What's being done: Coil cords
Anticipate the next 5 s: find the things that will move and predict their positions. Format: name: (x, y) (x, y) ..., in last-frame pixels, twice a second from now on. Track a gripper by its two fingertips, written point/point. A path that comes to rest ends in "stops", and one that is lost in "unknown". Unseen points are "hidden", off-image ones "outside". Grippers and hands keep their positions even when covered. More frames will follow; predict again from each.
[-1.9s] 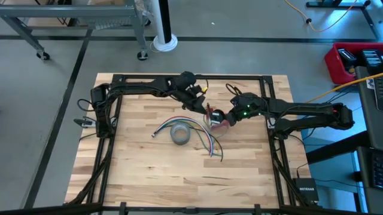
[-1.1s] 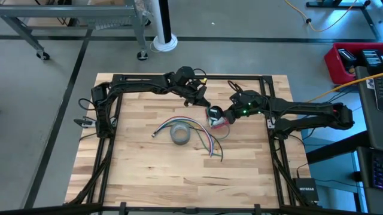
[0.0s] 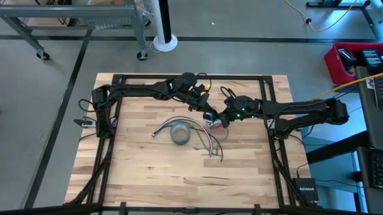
green cord: (218, 128) (217, 130) (213, 131) (209, 133) (207, 132) (204, 132) (202, 131) (200, 131) (197, 130) (193, 128) (189, 127)
robot's left gripper: (213, 113)/(213, 113) (215, 116)/(215, 116) (216, 121)/(217, 123) (215, 125)/(215, 127) (213, 127)/(213, 127) (215, 121)/(215, 121) (215, 125)/(215, 125) (213, 127)/(214, 130) (204, 130)/(205, 131) (193, 136)/(194, 137) (180, 130)/(181, 132)
robot's right gripper: (214, 117)/(214, 117) (212, 114)/(212, 114) (212, 111)/(212, 111) (211, 111)/(211, 111) (211, 109)/(211, 109) (210, 110)/(210, 110) stops

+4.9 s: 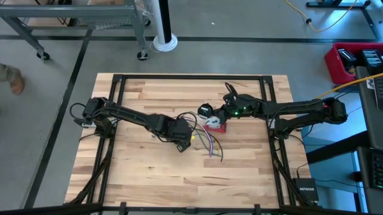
green cord: (190, 127) (188, 128) (186, 131) (187, 133) (188, 135) (189, 136) (189, 136) (190, 137) (191, 138) stops
robot's left gripper: (179, 133)/(180, 135) (177, 119)/(178, 121) (177, 118)/(179, 119) (182, 117)/(184, 118) (183, 123)/(184, 124) (182, 126)/(183, 127) (188, 128)/(190, 129) (189, 128)/(190, 129) (185, 128)/(187, 129) (186, 129)/(189, 132) (187, 126)/(191, 130)

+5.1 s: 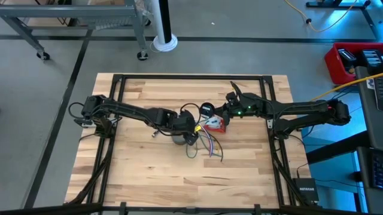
green cord: (193, 140) (193, 140) (193, 140) (192, 137) (187, 130) (187, 125) (191, 122) (196, 119) (194, 118) (195, 119) (196, 115)
robot's left gripper: (188, 128)/(192, 131) (191, 129)/(195, 133) (192, 130)/(196, 134) (191, 130)/(191, 130) (181, 115)/(181, 115) (188, 102)/(188, 102) (188, 103)/(188, 103) (198, 103)/(198, 103) (188, 99)/(188, 99) (190, 109)/(190, 109) (194, 97)/(194, 97)

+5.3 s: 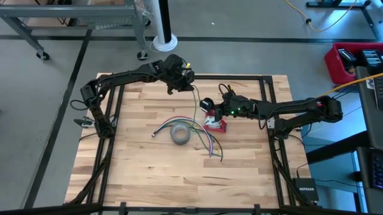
green cord: (196, 110) (200, 115) (202, 120) (202, 125) (200, 131) (197, 133) (194, 134) (191, 133) (188, 132) stops
robot's left gripper: (193, 89)/(193, 89) (203, 94)/(203, 94) (206, 103)/(206, 103) (209, 101)/(209, 101) (207, 114)/(207, 114) (198, 122)/(198, 122) (194, 122)/(194, 122) (195, 120)/(195, 121) (196, 121)/(197, 123) (195, 123)/(196, 125) (190, 123)/(190, 123)
robot's right gripper: (211, 107)/(211, 107) (210, 107)/(210, 107) (210, 107)/(210, 107) (210, 105)/(211, 105) (210, 102)/(210, 102) (207, 104)/(207, 104) (208, 111)/(208, 111) (220, 118)/(220, 117) (220, 120)/(220, 120) stops

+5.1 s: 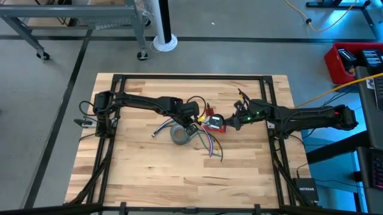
green cord: (189, 130) (191, 124) (194, 119) (195, 117) (196, 118) (195, 118) (195, 119) (196, 119) (196, 118) (195, 117) (195, 115)
robot's left gripper: (190, 122)/(190, 122) (190, 110)/(190, 110) (193, 107)/(193, 107) (194, 110)/(195, 111) (190, 109)/(192, 110) (191, 108)/(192, 110) (189, 107)/(191, 109) (191, 108)/(192, 111) (188, 108)/(188, 109) (189, 101)/(189, 101) (190, 105)/(190, 105)
robot's right gripper: (221, 124)/(221, 124) (220, 121)/(220, 121) (220, 117)/(220, 117) (220, 117)/(220, 117) (220, 117)/(220, 117) (220, 117)/(220, 117) (220, 117)/(220, 117) (219, 117)/(219, 117) (219, 117)/(219, 117) (218, 118)/(218, 118) (214, 116)/(214, 116)

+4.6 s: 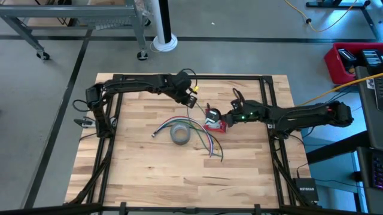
green cord: (195, 116) (195, 115) (199, 108) (203, 109) (204, 108) (206, 104) (207, 104) (205, 111) (205, 112) (205, 109) (205, 107)
robot's left gripper: (190, 101)/(190, 101) (190, 104)/(190, 104) (194, 92)/(194, 92) (203, 97)/(203, 97) (203, 94)/(203, 94) (205, 87)/(205, 87) (211, 96)/(211, 96) (209, 102)/(209, 102) (209, 108)/(209, 108) (206, 95)/(206, 95) (205, 95)/(205, 95)
robot's right gripper: (217, 118)/(217, 118) (213, 114)/(213, 114) (212, 113)/(212, 113) (214, 109)/(214, 109) (213, 110)/(213, 110) (214, 106)/(214, 106) (210, 103)/(210, 103) (205, 103)/(205, 103) (205, 103)/(205, 103) (205, 100)/(205, 100) (205, 97)/(205, 97)

